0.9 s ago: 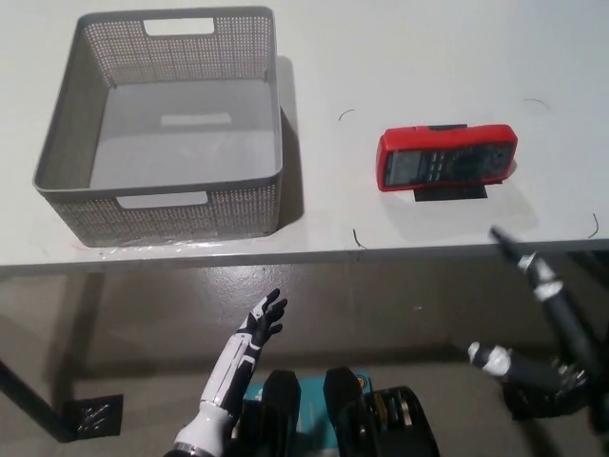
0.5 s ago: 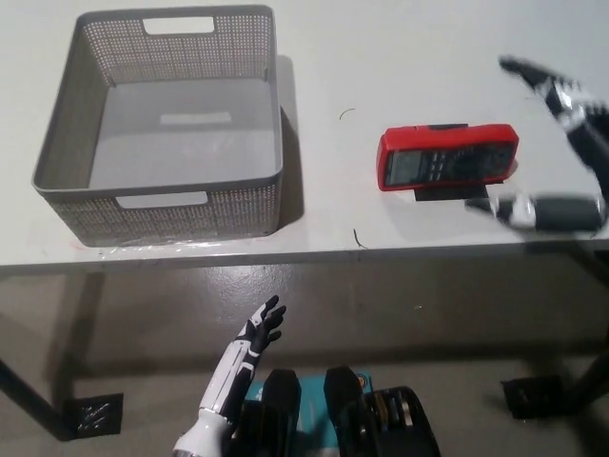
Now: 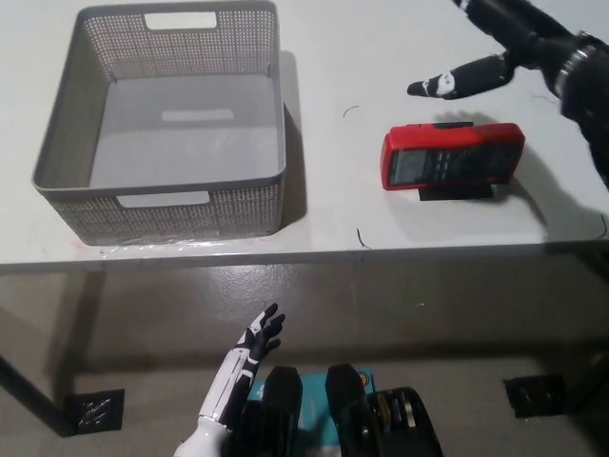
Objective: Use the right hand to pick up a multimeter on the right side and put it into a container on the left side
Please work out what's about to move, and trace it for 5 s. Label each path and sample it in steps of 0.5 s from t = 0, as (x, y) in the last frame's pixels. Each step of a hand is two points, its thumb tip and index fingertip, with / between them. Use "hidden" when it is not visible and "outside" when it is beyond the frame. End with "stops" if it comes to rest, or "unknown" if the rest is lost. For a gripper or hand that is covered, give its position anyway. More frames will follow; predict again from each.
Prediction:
red multimeter: (450, 156) (450, 156) (450, 156) (450, 156) (450, 156) (450, 165) (449, 165) (447, 148) (474, 113) (439, 82) (388, 24)
left hand: (252, 329)/(275, 305) (252, 331)/(275, 307) (254, 325)/(277, 301) (256, 322)/(279, 298) (258, 321)/(282, 296) stops
right hand: (409, 89)/(439, 0) (423, 135)/(437, 80) (432, 115)/(443, 68) (428, 125)/(433, 84) (423, 146)/(417, 110) (431, 186)/(427, 142) (436, 197)/(436, 147) (431, 175)/(441, 129) (452, 120)/(486, 94) (426, 76)/(462, 73) (390, 4)/(422, 21)

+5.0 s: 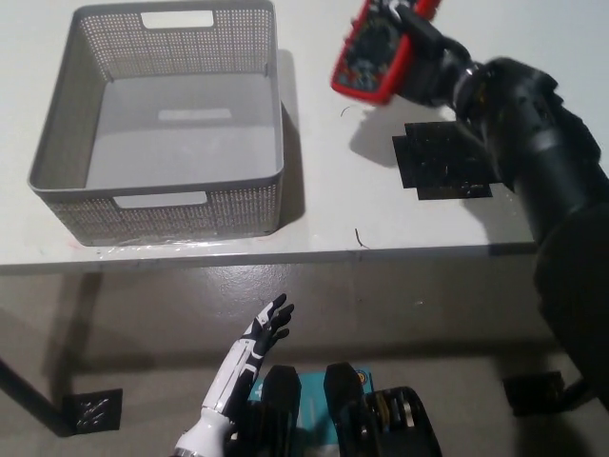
red multimeter: (388, 24) (293, 0) (155, 0) (178, 43) (202, 60) (225, 81) (233, 121) (234, 129) (216, 157) (204, 168) (204, 168)
left hand: (261, 320)/(284, 295) (262, 323)/(285, 299) (270, 327)/(295, 304) (280, 323)/(305, 299) (294, 316)/(320, 293) (308, 309)/(336, 287) (312, 308)/(340, 286) (312, 307)/(340, 286) (307, 313)/(334, 292) (298, 319)/(325, 298) (288, 334)/(315, 313)
right hand: (390, 4)/(422, 21) (290, 0)/(325, 0) (136, 0)/(181, 0) (152, 20)/(196, 17) (177, 57)/(220, 36) (202, 79)/(240, 59) (191, 84)/(225, 53) (230, 18)/(257, 10) outside (459, 0)/(469, 0) (424, 270)/(433, 207)

